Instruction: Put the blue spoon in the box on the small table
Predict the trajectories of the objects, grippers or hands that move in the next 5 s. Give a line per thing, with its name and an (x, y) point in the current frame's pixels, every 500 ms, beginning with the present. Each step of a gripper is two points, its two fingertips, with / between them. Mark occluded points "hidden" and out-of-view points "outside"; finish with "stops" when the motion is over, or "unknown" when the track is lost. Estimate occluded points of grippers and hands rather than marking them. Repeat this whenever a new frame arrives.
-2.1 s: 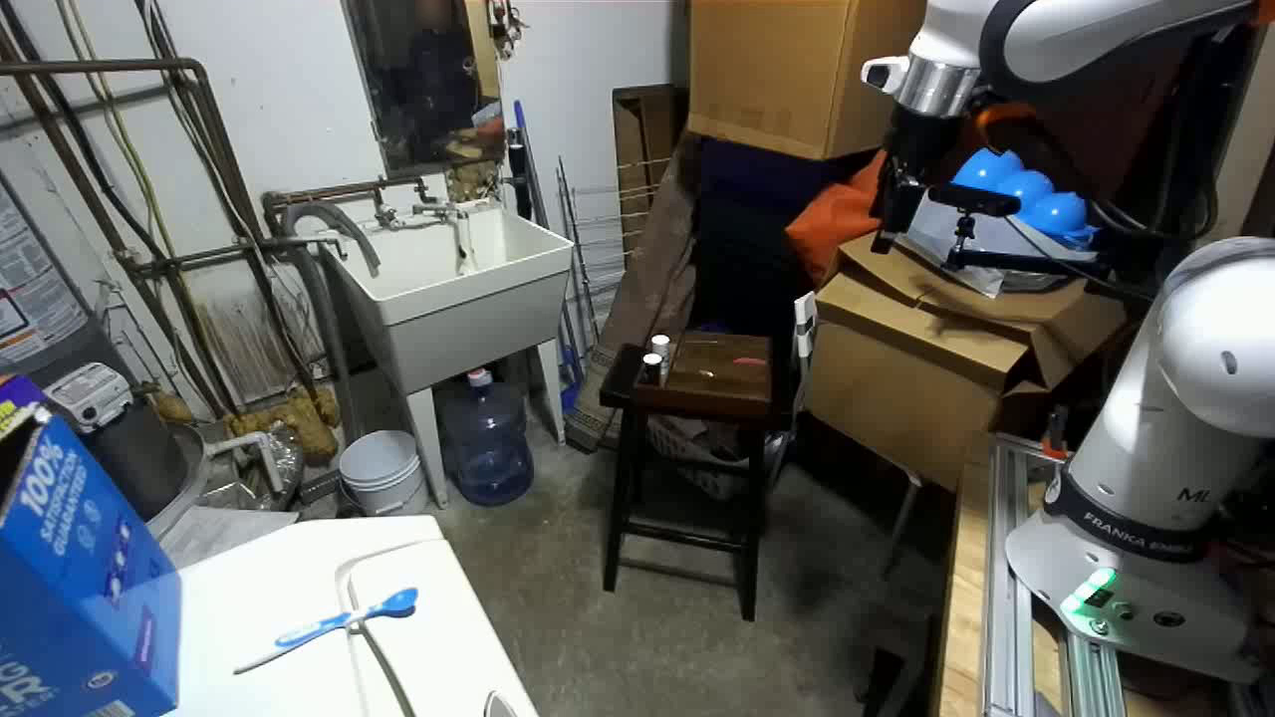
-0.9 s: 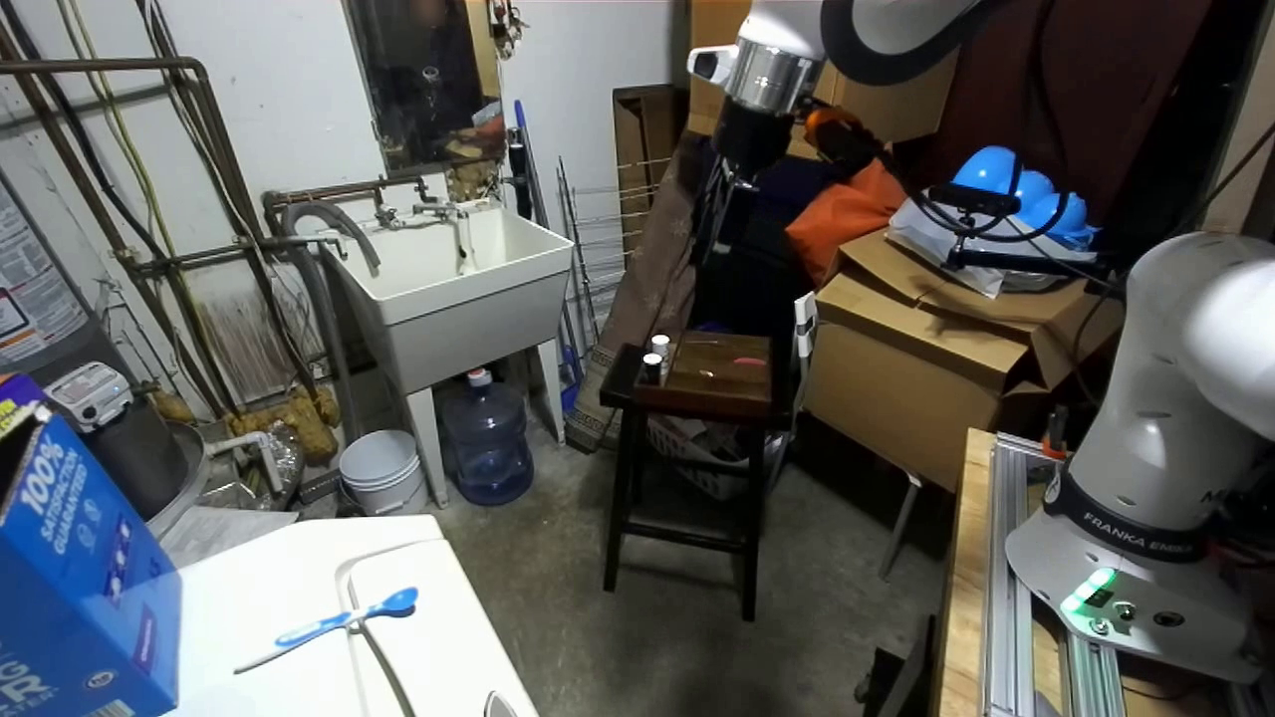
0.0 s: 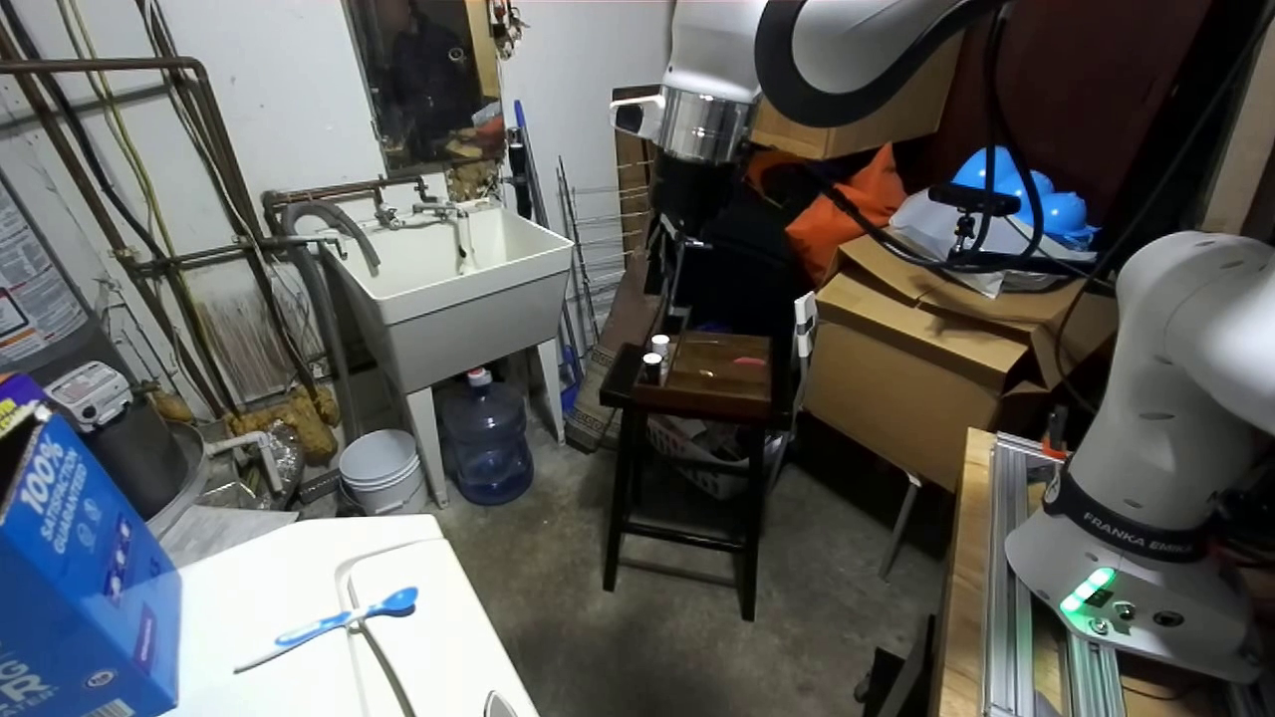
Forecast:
gripper: (651, 293)/(667, 330) (592, 321)/(606, 359) (553, 368)/(573, 406) (553, 365)/(572, 402) (511, 362)/(526, 400) (466, 386)/(508, 420) (398, 461)/(427, 524) (410, 494)/(433, 551) (406, 512)/(432, 569) (367, 540)/(390, 596) (343, 578)/(363, 630)

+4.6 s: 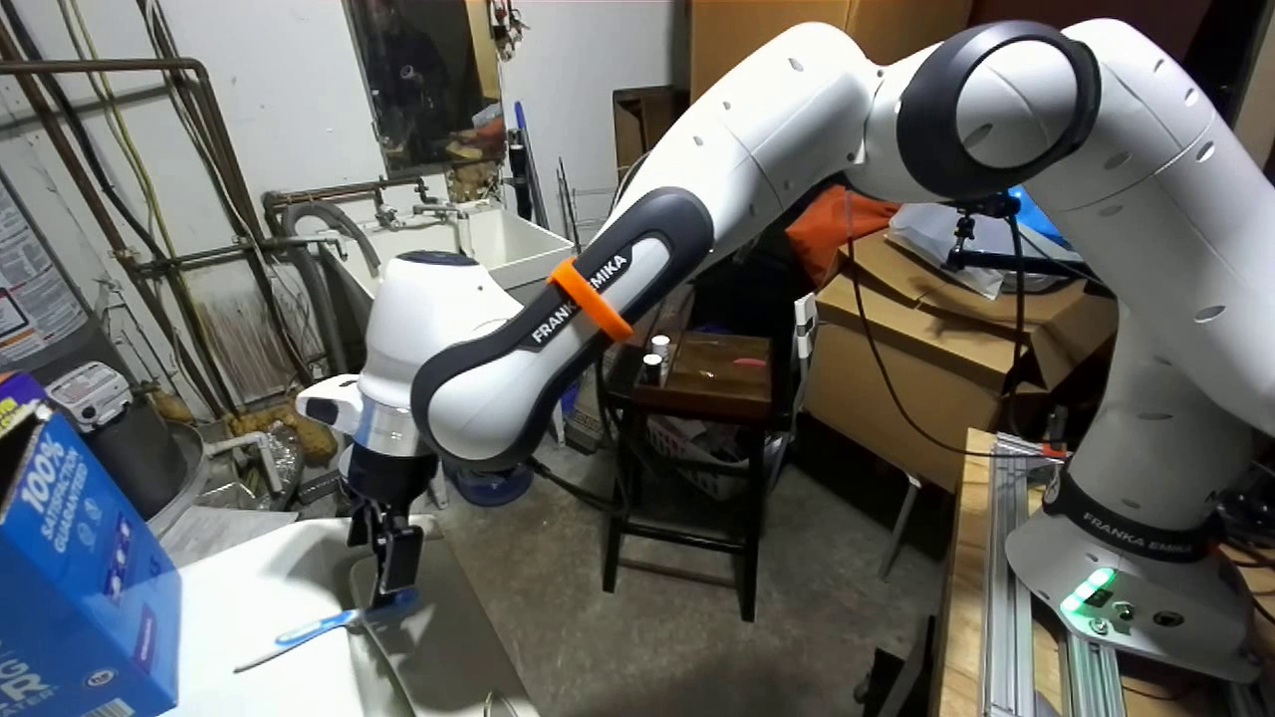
blue and white spoon: (339, 623) (339, 623) (339, 623) (329, 623) (341, 558) (402, 505) (462, 464) (539, 434) (626, 409) (678, 392) (694, 376)
gripper: (360, 544)/(381, 600) (341, 589)/(360, 637) (342, 600)/(354, 636) (342, 609)/(345, 619) (351, 550)/(352, 560) (422, 498)/(419, 507) (444, 477)/(441, 486) (582, 416)/(579, 423) (675, 395)/(671, 400) (681, 392)/(678, 398) (697, 374)/(694, 380)

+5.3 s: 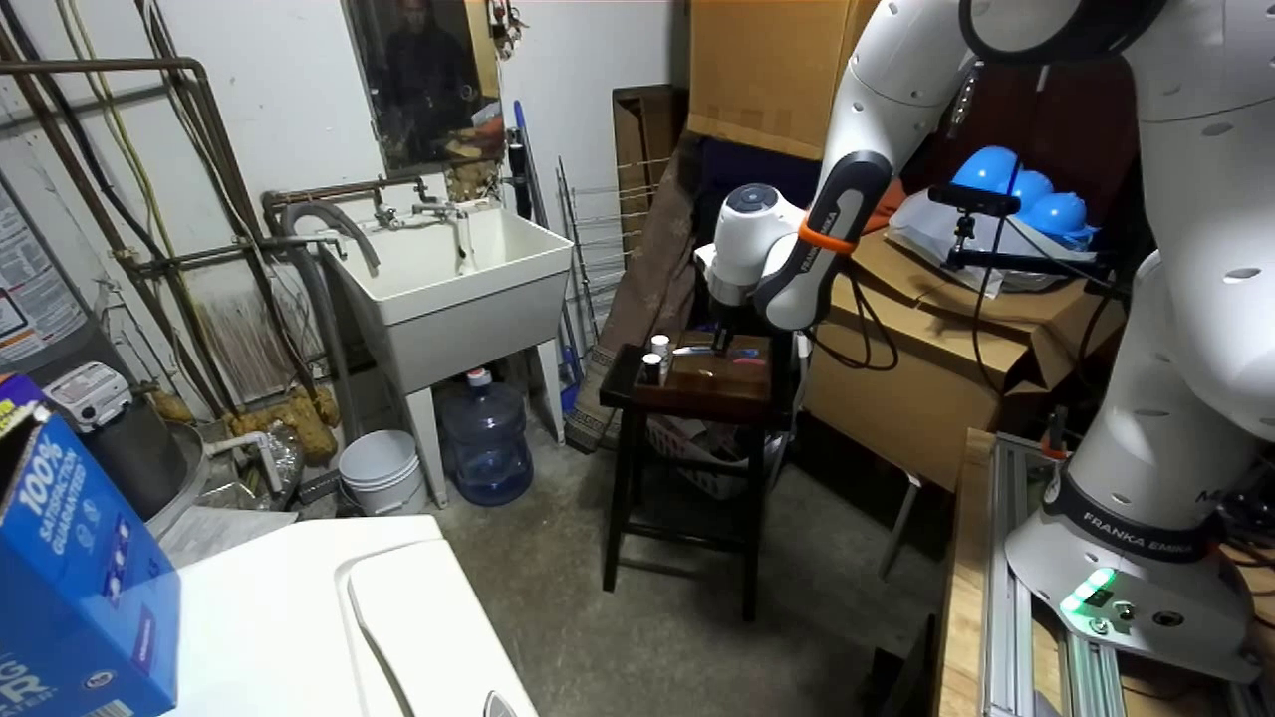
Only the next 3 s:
blue and white spoon: (717, 351) (723, 341) (737, 349) (736, 360) (723, 368) (718, 377) (713, 386)
gripper: (720, 350)/(718, 355) (729, 341)/(727, 346) (751, 343)/(749, 348) (739, 359)/(737, 364) (729, 367)/(728, 372) (719, 373)/(718, 378) (717, 382)/(715, 388)

